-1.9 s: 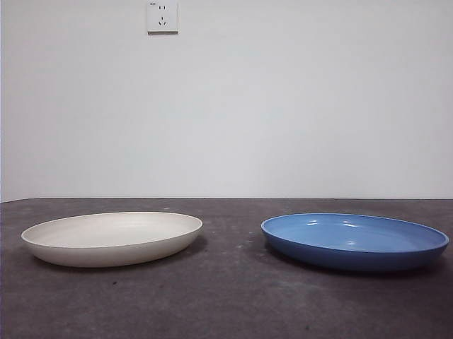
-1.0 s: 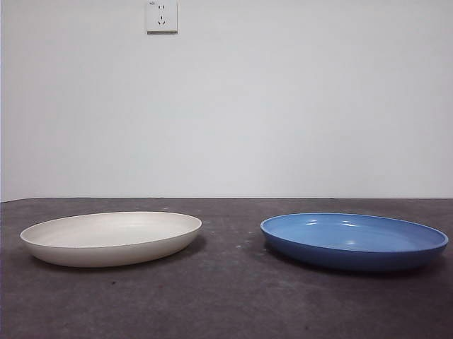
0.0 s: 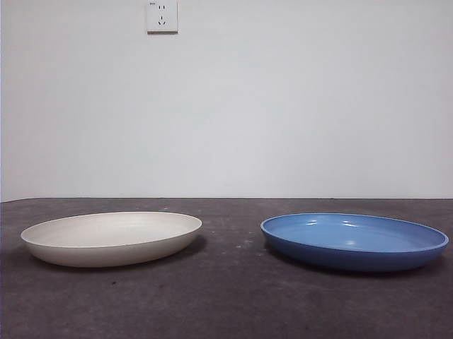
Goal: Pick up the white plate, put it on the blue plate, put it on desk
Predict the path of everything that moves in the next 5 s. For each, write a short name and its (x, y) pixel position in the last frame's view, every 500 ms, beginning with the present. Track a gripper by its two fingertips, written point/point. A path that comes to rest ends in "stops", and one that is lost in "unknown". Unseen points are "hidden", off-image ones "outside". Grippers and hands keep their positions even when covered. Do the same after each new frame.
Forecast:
white plate: (112, 239) (112, 239) (112, 239) (112, 239) (112, 239) (112, 239) (112, 239) (112, 239) (112, 239) (117, 239) (133, 180)
left gripper: outside outside outside outside (0, 92)/(39, 71) (7, 139)/(66, 120) (22, 199)/(83, 185) (28, 228)/(85, 217) (31, 235)/(74, 232) (47, 233)/(61, 235) (66, 170)/(74, 172)

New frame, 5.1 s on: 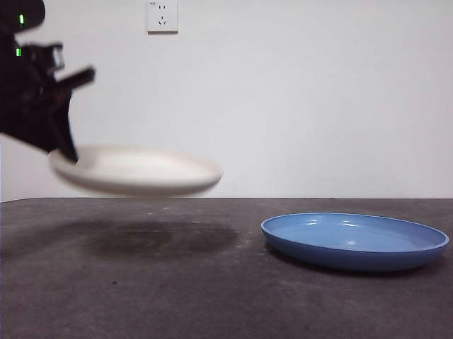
white plate: (135, 172) (226, 118) (304, 121) (344, 184) (350, 224) (352, 230) stops
left gripper: (68, 160)/(76, 162) (150, 114)/(158, 112) (223, 121)/(231, 117) (260, 176)/(267, 175) (263, 209)/(275, 207) (255, 191)/(284, 182) (213, 119)/(242, 106) (145, 50)/(175, 36) (113, 12)/(144, 0) stops
right gripper: outside outside outside outside outside outside outside outside outside (436, 111)/(452, 124) (405, 189)/(449, 199)

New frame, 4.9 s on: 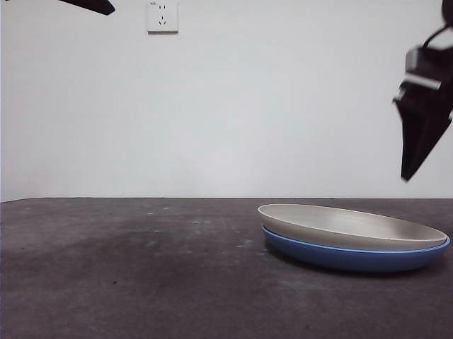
white plate: (352, 230) (352, 230) (352, 230) (352, 232) (347, 203) (315, 178) (259, 179) (233, 208) (223, 228) stops
blue plate: (355, 242) (355, 242) (355, 242) (356, 244) (352, 211) (320, 185) (265, 187) (238, 218) (226, 240) stops
right gripper: (405, 180)/(452, 192) (404, 212)/(438, 217) (408, 239)/(424, 238) (415, 239)/(425, 238) (411, 193)/(420, 192) (382, 164)/(390, 163) (330, 168)/(339, 168) (306, 201)/(314, 201) (296, 227)/(304, 227) (283, 208)/(314, 219) (293, 135)/(333, 154)

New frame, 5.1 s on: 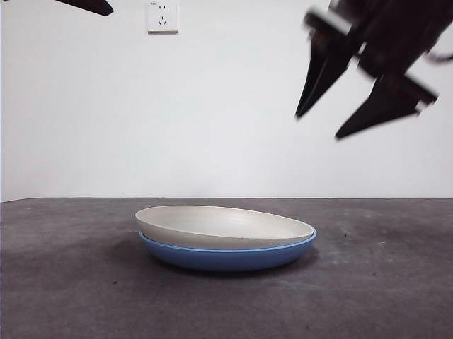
right gripper: (297, 117)/(337, 138) (338, 43)/(377, 77) (383, 13)/(418, 47) (404, 0)/(435, 31) (412, 0)/(424, 12) (412, 1)/(417, 7) stops

